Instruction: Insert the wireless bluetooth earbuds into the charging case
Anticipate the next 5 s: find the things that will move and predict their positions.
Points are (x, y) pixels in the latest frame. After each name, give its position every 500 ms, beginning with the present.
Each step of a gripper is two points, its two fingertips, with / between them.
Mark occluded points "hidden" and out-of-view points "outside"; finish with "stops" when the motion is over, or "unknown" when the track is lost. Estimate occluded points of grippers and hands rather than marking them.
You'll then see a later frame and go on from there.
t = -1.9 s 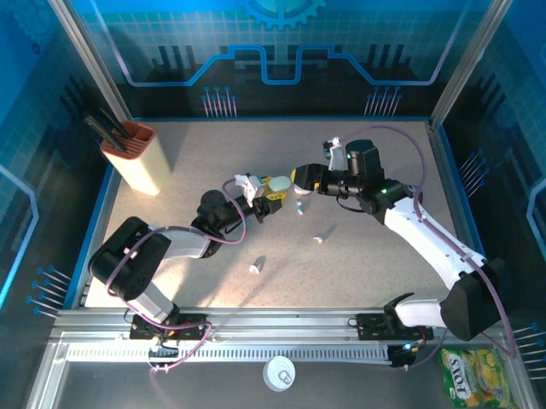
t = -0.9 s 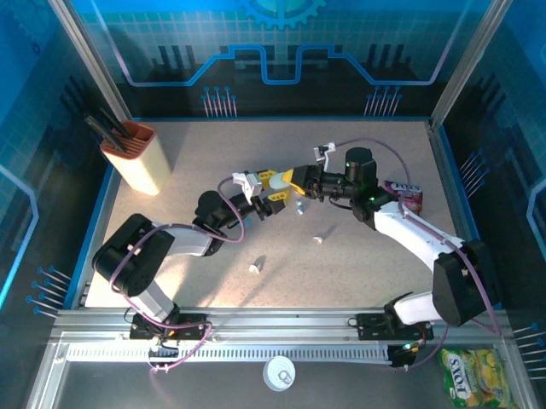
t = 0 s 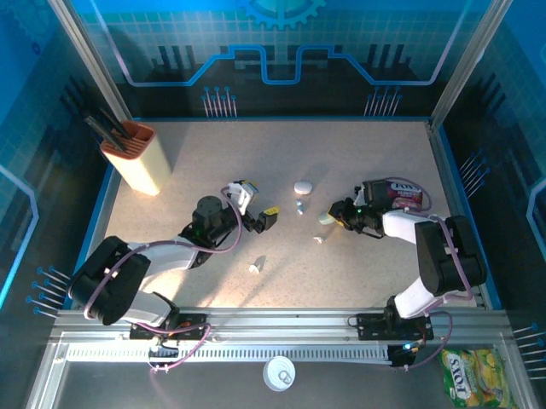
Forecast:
blue charging case: hidden (242, 220) (242, 220) hidden hidden hidden (265, 204) (285, 195) (283, 209) (278, 216) (277, 216)
robot's left gripper: (257, 186)/(278, 207) (234, 188)/(260, 195) (203, 195)/(225, 183) (195, 206)/(216, 192) (194, 206)/(216, 192) (193, 204)/(216, 191) (206, 193)/(228, 190) (260, 201)/(271, 223) (276, 210)/(277, 234) (279, 216)/(277, 235) (279, 216)/(278, 230)
robot's right gripper: (330, 213)/(334, 217) (327, 197)/(345, 203) (265, 214)/(284, 202) (234, 228)/(249, 213) (239, 233)/(251, 221) (246, 229)/(253, 222) (265, 214)/(271, 207) (289, 206)/(293, 199) (288, 222)/(289, 213) (284, 228)/(285, 219) (284, 227)/(285, 218)

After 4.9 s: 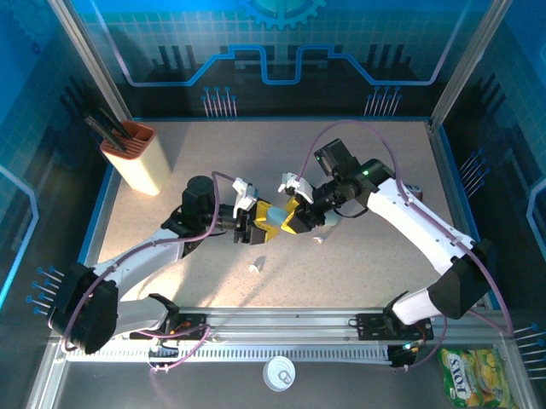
blue charging case: (277, 216) (277, 216) (277, 215) (278, 213) (278, 213) (279, 213) (271, 199) (257, 182) (237, 166) (228, 159) (227, 160)
robot's left gripper: (279, 216)/(278, 231) (280, 215)/(279, 229) (279, 215)/(279, 226) (280, 214)/(279, 224) (280, 215)/(279, 225) (280, 215)/(279, 225) (275, 204)/(275, 215) (261, 185)/(264, 195) (236, 166)/(241, 173) (229, 162)/(235, 169) (229, 164)/(235, 170)
robot's right gripper: (284, 227)/(285, 218) (284, 226)/(284, 218) (283, 227)/(283, 218) (284, 226)/(287, 210) (287, 216)/(292, 197) (289, 210)/(298, 189) (295, 203)/(305, 183) (305, 187)/(323, 185) (298, 203)/(315, 201) (296, 212)/(312, 207) (304, 214)/(318, 208)

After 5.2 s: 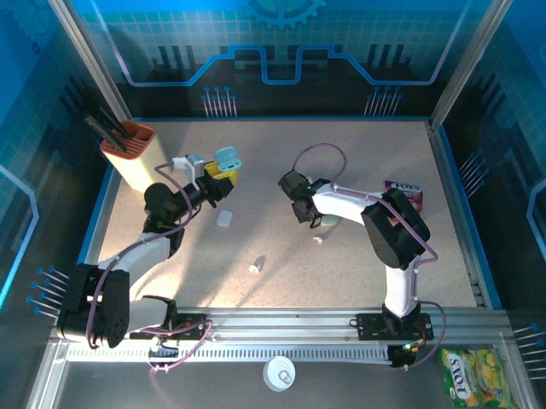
blue charging case: (227, 160) (218, 157) (210, 154) (209, 155) (219, 160) (229, 166) (244, 174) (263, 181) (273, 186) (277, 190) (279, 190)
light blue earbud: hidden hidden hidden hidden hidden hidden hidden (308, 212) (291, 201) (283, 196) (281, 195)
robot's left gripper: (229, 164)/(235, 171) (212, 157)/(219, 161) (206, 156)/(214, 159) (207, 158)/(215, 161) (207, 158)/(215, 161) (210, 160)/(217, 163) (244, 179)/(251, 186) (263, 183)/(268, 191) (272, 188)/(276, 197) (277, 194)/(280, 203) (279, 192)/(281, 202)
robot's right gripper: (307, 213)/(321, 208) (299, 206)/(314, 200) (298, 209)/(308, 202) (300, 210)/(306, 205) (302, 210)/(308, 205) (302, 210)/(306, 207) (312, 211)/(316, 211) (308, 208)/(312, 208) (288, 198)/(292, 196) (285, 194)/(288, 192) (283, 191)/(287, 190)

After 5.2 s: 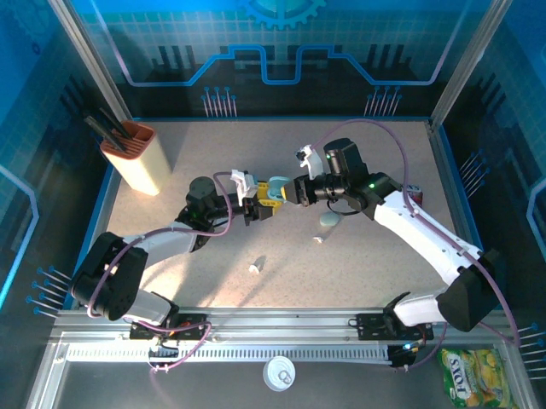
blue charging case: (279, 189) (279, 187) (278, 186) (271, 184) (265, 182) stops
light blue earbud: (281, 194) (278, 193) (282, 192) (275, 189) (270, 187) stops
light blue earbud: hidden hidden hidden hidden (299, 203) hidden hidden hidden hidden hidden (307, 216)
robot's left gripper: (279, 191)/(281, 202) (278, 190)/(281, 200) (278, 187)/(281, 198) (269, 183)/(273, 193) (265, 185)/(269, 194) stops
robot's right gripper: (283, 192)/(287, 190) (281, 192)/(288, 190) (286, 190)/(296, 187) (304, 187)/(317, 187) (300, 201)/(309, 203) (298, 202)/(303, 204) (300, 202)/(301, 203) (317, 208)/(320, 207) (308, 215)/(315, 213) (304, 210)/(315, 209) (303, 211)/(311, 211)

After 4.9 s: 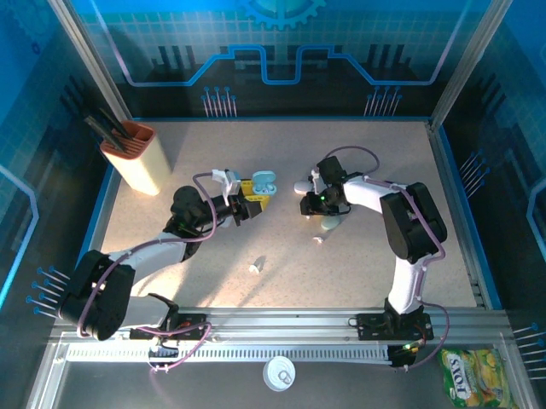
blue charging case: (264, 184) (264, 184) (264, 184) (264, 183) (264, 182) (266, 181) (272, 183) (273, 183) (273, 182) (274, 183) (276, 187)
light blue earbud: (269, 189) (269, 189) (269, 189) (268, 188) (269, 186) (270, 184) hidden hidden hidden hidden (281, 191)
light blue earbud: (307, 216) (306, 217) (305, 218) (306, 216) hidden hidden hidden hidden hidden hidden (272, 192)
robot's left gripper: (264, 186)/(268, 195) (264, 187)/(268, 196) (264, 187)/(268, 196) (264, 187)/(268, 195) (262, 183)/(267, 191) (266, 184)/(272, 192) (274, 185)/(280, 193) (274, 184)/(281, 193) (273, 184)/(280, 192) (273, 183)/(280, 191) (275, 189)/(281, 198)
robot's right gripper: (303, 212)/(312, 212) (303, 212)/(308, 212) (302, 213)/(308, 213) (304, 215)/(307, 215) (305, 195)/(308, 195) (291, 180)/(295, 179) (277, 182)/(281, 181) (271, 183)/(274, 182) (268, 184)/(274, 182) (278, 181)/(286, 179) (274, 170)/(279, 169)

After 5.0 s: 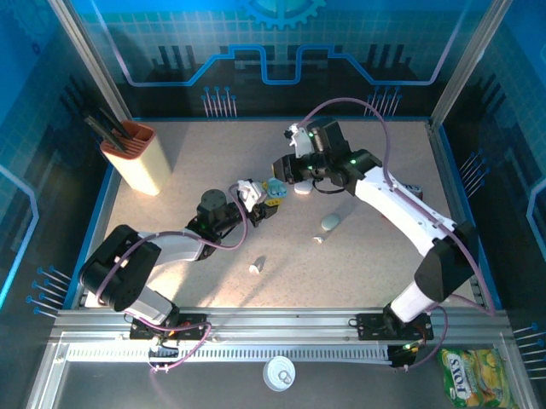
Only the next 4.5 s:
blue charging case: (276, 187) (275, 184) (275, 178) (275, 177) (281, 181) (292, 188) (299, 207) (304, 209) stops
robot's left gripper: (275, 189)/(281, 198) (274, 186)/(280, 194) (275, 178)/(281, 186) (275, 175)/(282, 184) (273, 172)/(285, 188) (265, 180)/(282, 204) (264, 202)/(278, 228) (248, 199)/(268, 218) (216, 208)/(242, 216) (212, 218)/(234, 223)
robot's right gripper: (274, 171)/(278, 169) (279, 176)/(286, 175) (281, 176)/(291, 180) (278, 172)/(280, 175) (281, 173)/(283, 176) (295, 182)/(298, 185) (301, 202)/(305, 204) (307, 198)/(320, 205) (301, 192)/(318, 193) (300, 194)/(318, 194)

